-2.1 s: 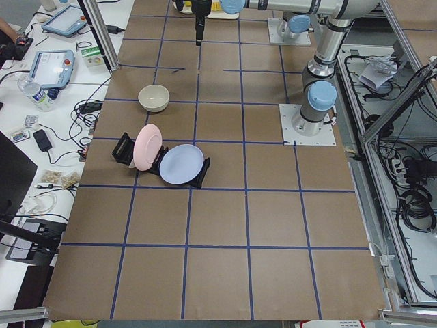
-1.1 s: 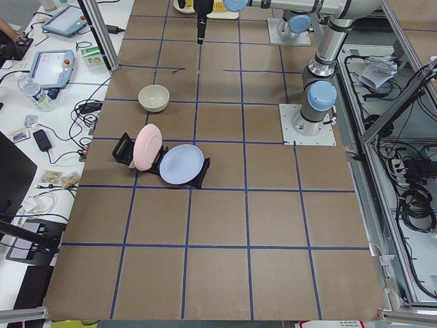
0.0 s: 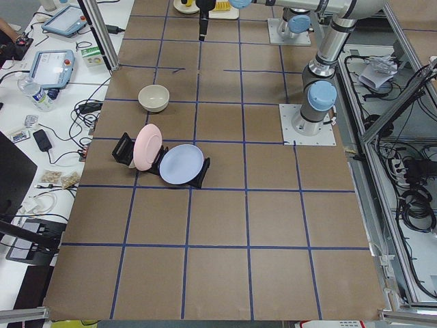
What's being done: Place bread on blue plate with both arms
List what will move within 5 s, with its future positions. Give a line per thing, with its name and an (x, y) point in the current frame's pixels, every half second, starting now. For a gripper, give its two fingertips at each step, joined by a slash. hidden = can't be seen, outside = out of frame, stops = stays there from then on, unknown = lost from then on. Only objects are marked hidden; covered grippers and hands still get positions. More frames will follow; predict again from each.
robot's left gripper: (201, 41)/(202, 28) (201, 41)/(202, 28) (201, 42)/(202, 28) (201, 42)/(202, 28) (200, 46)/(199, 33) (197, 85)/(188, 70) (203, 142)/(190, 127) (195, 175)/(183, 162) (196, 185)/(189, 177) (194, 182)/(193, 182) (196, 176)/(196, 176)
robot's right gripper: outside outside outside outside (220, 1)/outside (222, 6)/outside (222, 8)/(219, 1) (223, 11)/(220, 4) (223, 12)/(220, 6) (222, 10)/(221, 9) (221, 6)/(220, 5)

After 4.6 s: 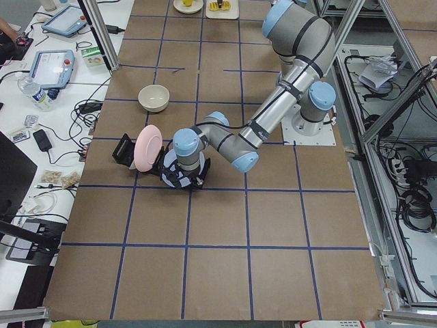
blue plate: (183, 167) (183, 167) (182, 166) (182, 165) (182, 164) (182, 163) (185, 144) (189, 120) (191, 101) (187, 77) (185, 58)
robot's left gripper: (195, 181)/(194, 181) (197, 173)/(197, 173) (198, 168)/(198, 168) (194, 182)/(189, 177) (193, 180)/(192, 179) (192, 175)/(192, 175) (197, 161)/(197, 161) (199, 137)/(199, 137) (201, 110)/(201, 110) (189, 76)/(189, 76) (191, 72)/(191, 72)
robot's right gripper: (221, 9)/(221, 8) (220, 5)/(220, 4) (219, 3)/(219, 2) outside outside outside outside outside outside outside outside

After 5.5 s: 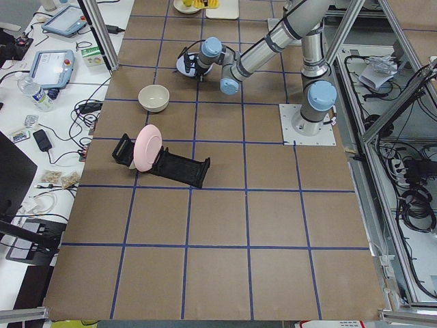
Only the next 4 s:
yellow ridged bread: (204, 3) (201, 18) (198, 34) (196, 49) (197, 60) stops
robot's left gripper: (196, 76)/(196, 76) (197, 80)/(195, 70) (197, 71)/(196, 56) (200, 52)/(201, 39) (201, 46)/(202, 33) stops
robot's right gripper: (208, 8)/(208, 7) (204, 21)/(205, 20) (201, 34)/(201, 33) (198, 52)/(198, 51) (200, 64)/(200, 63) (198, 67)/(200, 60) (192, 59)/(195, 52) (192, 37)/(193, 29) (201, 3)/outside

